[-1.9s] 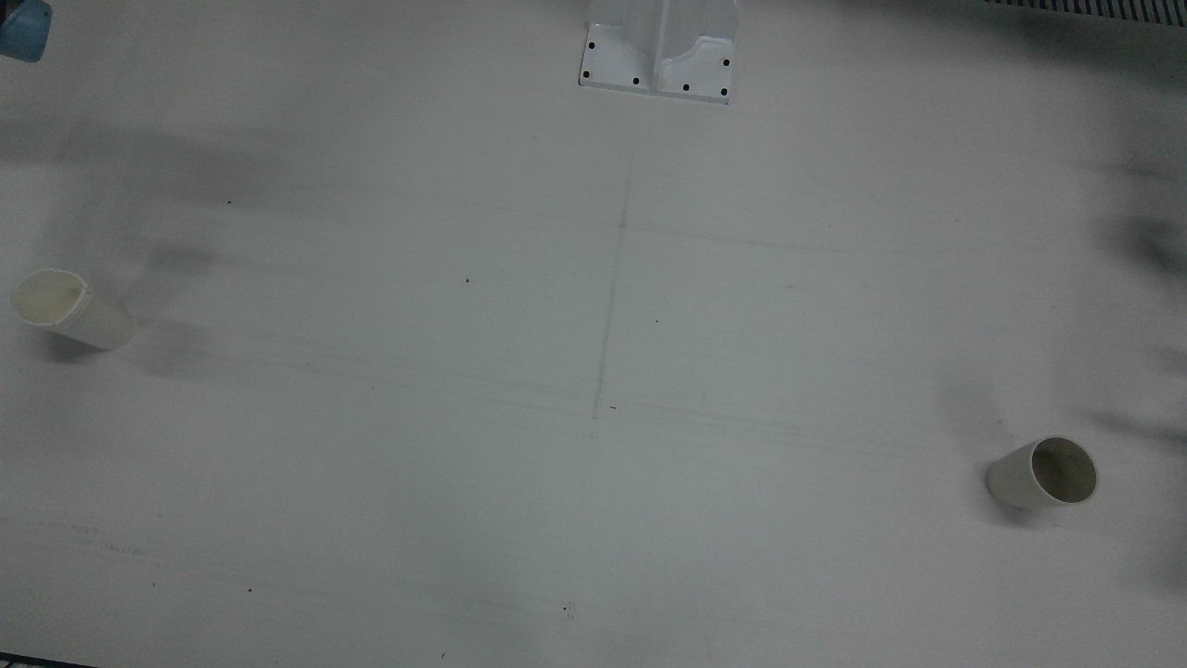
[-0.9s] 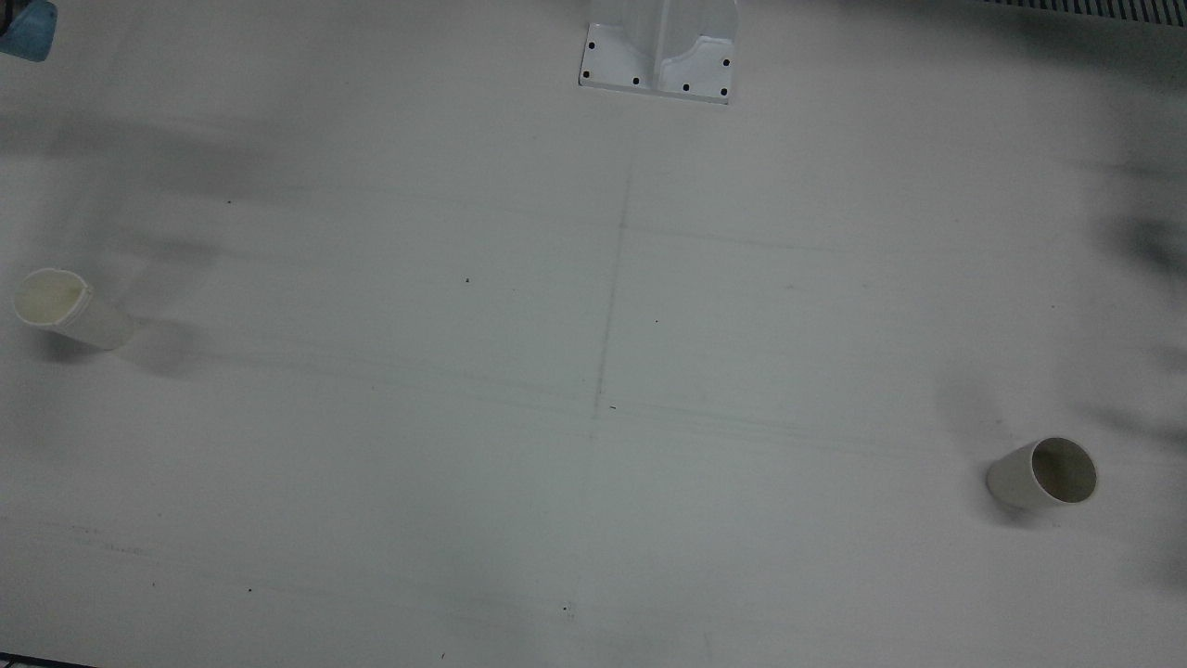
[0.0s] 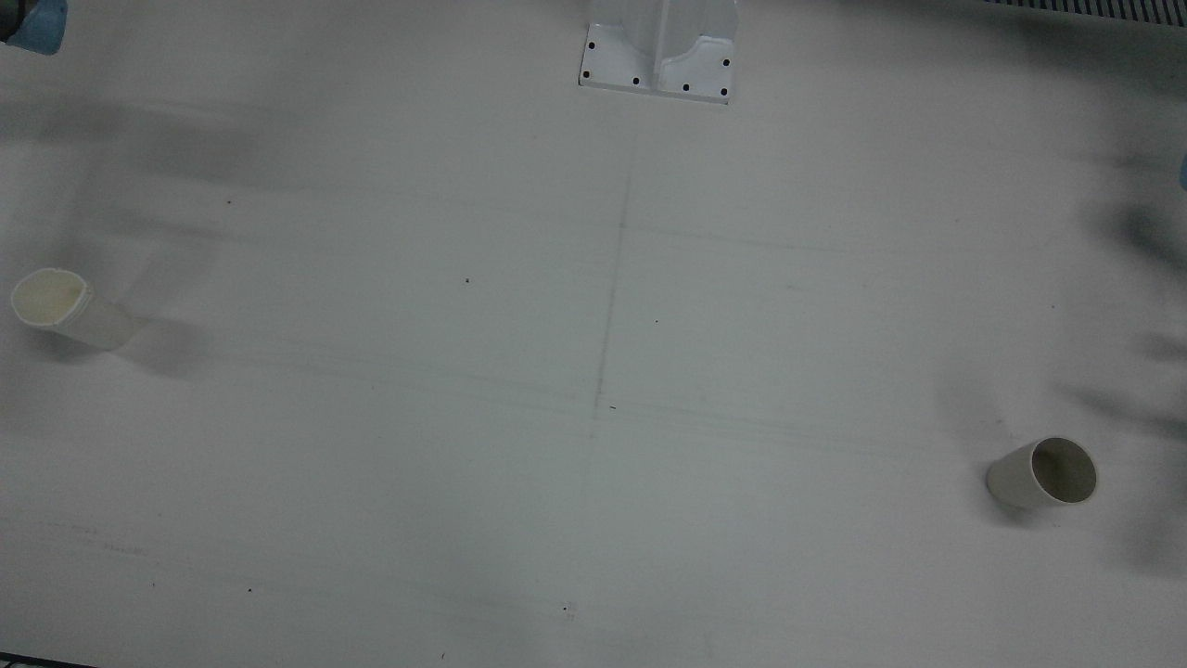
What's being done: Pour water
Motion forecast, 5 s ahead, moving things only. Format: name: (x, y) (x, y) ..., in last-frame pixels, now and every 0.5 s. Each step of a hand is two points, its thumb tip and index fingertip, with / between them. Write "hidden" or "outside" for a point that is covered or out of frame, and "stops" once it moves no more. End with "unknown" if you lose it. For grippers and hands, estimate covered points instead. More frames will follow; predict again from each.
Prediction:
paper cup with dark interior: (1044, 473) (1044, 473) (1044, 473) (1044, 473) (1044, 473) (1044, 473) (1040, 471) (1035, 469) (1029, 465) (1022, 454) (1015, 443)
right robot hand: outside (1092, 367)/(1146, 555) (1076, 384)/(1131, 565) (1058, 404)/(1114, 576) (1044, 412)/(1101, 580) (1035, 412)/(1090, 578) (1023, 409)/(1058, 556) (1010, 404)/(1021, 529) (997, 401)/(991, 504) (988, 401)/(985, 486) (978, 401)/(980, 467)

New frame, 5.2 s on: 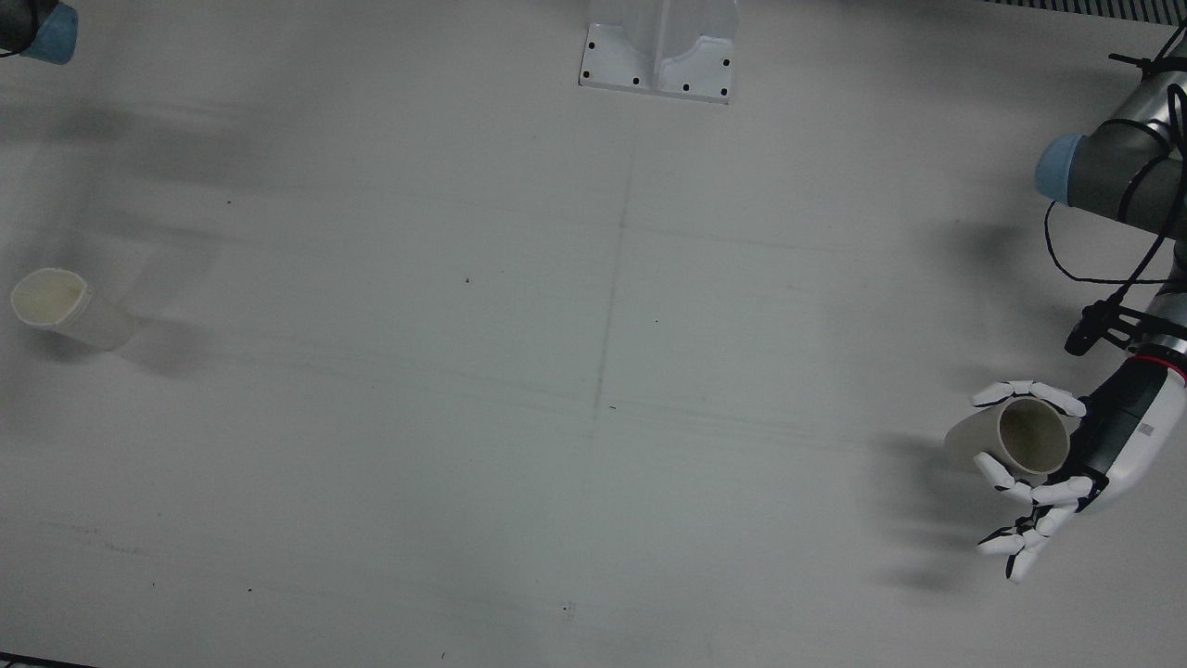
paper cup with dark interior: (1011, 438) (1021, 427) (1031, 416) (1034, 414) (1037, 412) (1042, 412) (1041, 412) (928, 374) (745, 311) (607, 261) (557, 237)
white paper cup with pale interior: (71, 308) (71, 308) (71, 308) (71, 308) (72, 308) (74, 301) (30, 266) hidden hidden hidden hidden
left robot hand: outside outside (85, 236)/(0, 362) (107, 246)/(14, 371) (128, 261)/(34, 376) (117, 287)/(68, 339) (74, 259)/(28, 303) outside outside outside outside
right robot hand: (974, 401)/(977, 458) (985, 388)/(993, 449) (997, 375)/(1008, 440) (1001, 373)/(1012, 438) (1004, 371)/(1015, 436) (1009, 373)/(1018, 436) (1008, 372)/(1017, 436) (898, 333)/(897, 394) (720, 271)/(702, 326) (589, 222)/(554, 274) (553, 199)/(504, 257)

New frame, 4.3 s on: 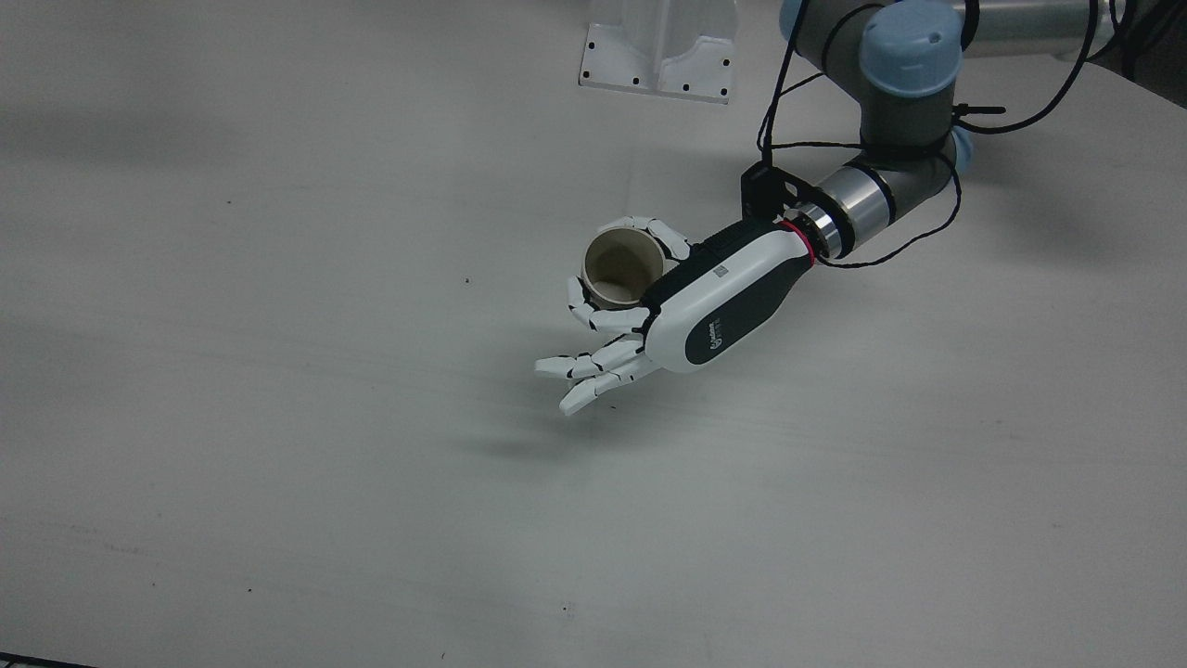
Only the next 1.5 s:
paper cup with dark interior: (623, 269) (573, 245) (523, 221) (475, 199)
right robot hand: (601, 230)/(571, 280) (565, 207)/(521, 263) (528, 184)/(470, 245) (493, 161)/(421, 228)

